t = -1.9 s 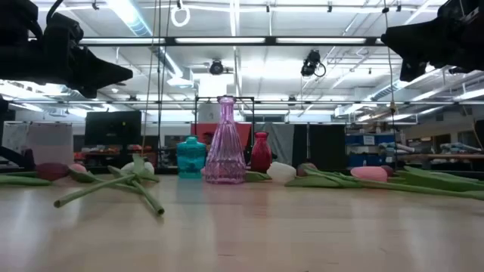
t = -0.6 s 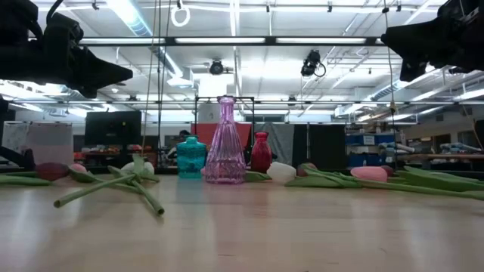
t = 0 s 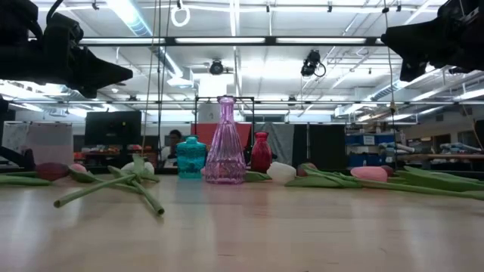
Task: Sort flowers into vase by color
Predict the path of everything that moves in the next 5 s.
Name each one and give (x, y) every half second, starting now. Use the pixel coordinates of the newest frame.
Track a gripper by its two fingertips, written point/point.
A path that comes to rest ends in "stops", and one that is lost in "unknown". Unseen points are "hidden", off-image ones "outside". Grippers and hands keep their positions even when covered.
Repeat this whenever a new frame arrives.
robot's left gripper: (131, 75)/(131, 74) (131, 75)/(131, 74) (131, 75)/(131, 74) (131, 75)/(131, 74) (131, 73)/(131, 71) (130, 48)/(129, 46) (135, 43)/(134, 40) (166, 60)/(166, 58) (151, 69)/(152, 66) (129, 91)/(131, 89) (125, 147)/(128, 146)
robot's right gripper: (385, 34)/(381, 39) (385, 34)/(381, 39) (385, 34)/(381, 39) (385, 34)/(381, 39) (385, 34)/(381, 39) (385, 34)/(381, 39) (390, 11)/(386, 17) (382, 17)/(378, 24) (352, 19)/(351, 24) (333, 20)/(333, 25) (330, 32)/(333, 37)

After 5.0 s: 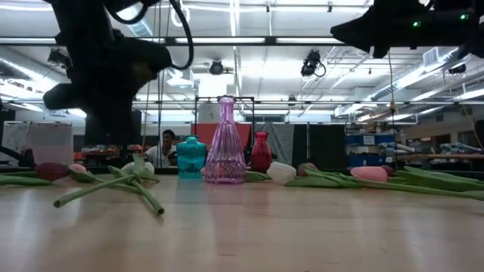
white tulip: (113, 182) (113, 182) (113, 182) (109, 183) (105, 185) (102, 186) (120, 164) (175, 100) (241, 39) (281, 13) (265, 9)
robot's left gripper: (125, 147)/(128, 146) (130, 161)/(140, 157) (125, 177)/(142, 174) (134, 178)/(135, 177) (139, 169)/(144, 168) (132, 184)/(146, 182) (141, 176)/(142, 176) (164, 104)/(164, 104) (262, 20)/(263, 20) outside outside
robot's right gripper: (330, 32)/(333, 37) (329, 38)/(332, 42) (328, 37)/(330, 41) (329, 36)/(331, 40) (329, 36)/(331, 40) (329, 36)/(331, 40) (329, 36)/(331, 40) (329, 36)/(331, 40) (330, 43)/(333, 46) (347, 33)/(347, 38) (347, 37)/(347, 41)

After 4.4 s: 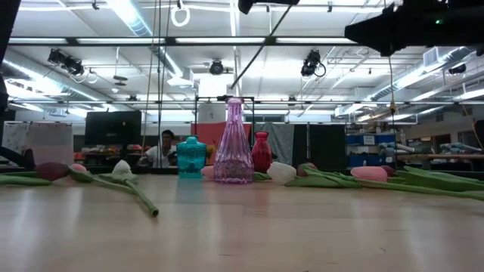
white tulip: (284, 14) (268, 9) (251, 5) (247, 11) (245, 19) (246, 45) (244, 83) stops
white tulip: (133, 186) (133, 186) (133, 186) (133, 186) (133, 186) (133, 186) (133, 186) (133, 186) (133, 186) (123, 179) (112, 172)
robot's left gripper: outside outside outside outside (249, 0)/outside (251, 28)/(252, 25) (218, 52)/(223, 44) (121, 140)/(136, 133) (124, 176)/(142, 170) (119, 188)/(138, 183) (122, 188)/(123, 188)
robot's right gripper: (346, 31)/(345, 35) (347, 37)/(347, 41) (345, 36)/(345, 40) (344, 37)/(344, 41) (345, 32)/(344, 37) (344, 33)/(343, 39) (343, 36)/(342, 41) (343, 34)/(342, 39) (339, 41)/(340, 45) (335, 42)/(335, 45) (335, 41)/(335, 45)

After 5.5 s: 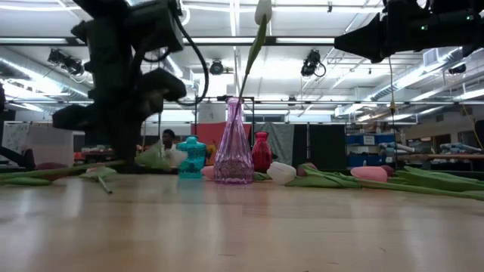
white tulip: (102, 165) (147, 111) (191, 57) (220, 33) (227, 55) (234, 77) (231, 81) (228, 86) stops
pink tulip: (100, 177) (100, 177) (100, 177) (100, 177) (100, 177) (100, 177) (100, 177) (100, 177) (97, 177) (91, 179) (84, 181)
robot's left gripper: (131, 161)/(131, 161) (185, 94)/(185, 94) (214, 15)/(214, 15) (219, 5)/(219, 5) (233, 24)/(233, 24) (231, 73)/(234, 68) (176, 102)/(181, 95) (92, 133)/(105, 132) (92, 173)/(108, 170) (93, 186)/(108, 182) (91, 188)/(93, 187)

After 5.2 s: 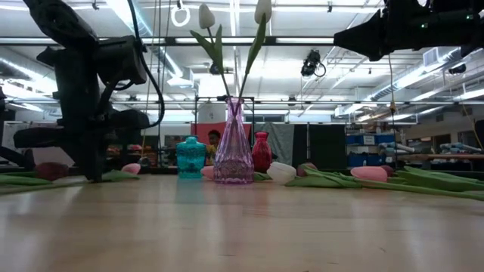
pink tulip: (82, 181) (98, 151) (154, 110) (196, 87) (224, 73) (218, 77) (212, 81) (208, 75) (205, 72) (199, 84) (196, 98)
robot's left gripper: (90, 186)/(91, 186) (118, 151)/(119, 151) (170, 100)/(170, 100) (198, 89)/(198, 89) (231, 72)/(231, 72) (219, 58)/(219, 58) (214, 76)/(214, 76) (212, 72)/(212, 72) (208, 63)/(208, 63) (199, 79)/(199, 79) (190, 109)/(194, 106)

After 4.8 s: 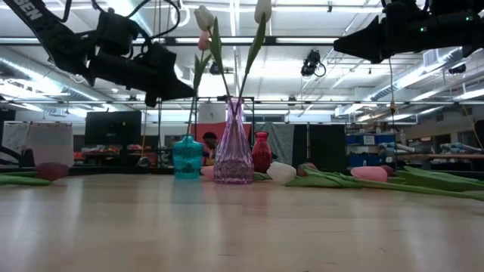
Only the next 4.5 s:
pink tulip: (194, 94) (197, 104) stops
dark red tulip: (14, 179) (14, 179) (14, 179) (14, 179) (14, 179) (14, 179) (14, 179) (15, 178) (38, 167) (85, 123)
robot's left gripper: (196, 95)/(197, 94) (183, 118)/(188, 115) (157, 112)/(162, 109) (86, 140)/(95, 133) outside/(4, 157) outside outside outside outside (90, 128)/(90, 128)
robot's right gripper: (334, 44)/(334, 48) (334, 42)/(334, 46) (334, 43)/(334, 47) (334, 38)/(334, 42) (334, 33)/(333, 37) stops

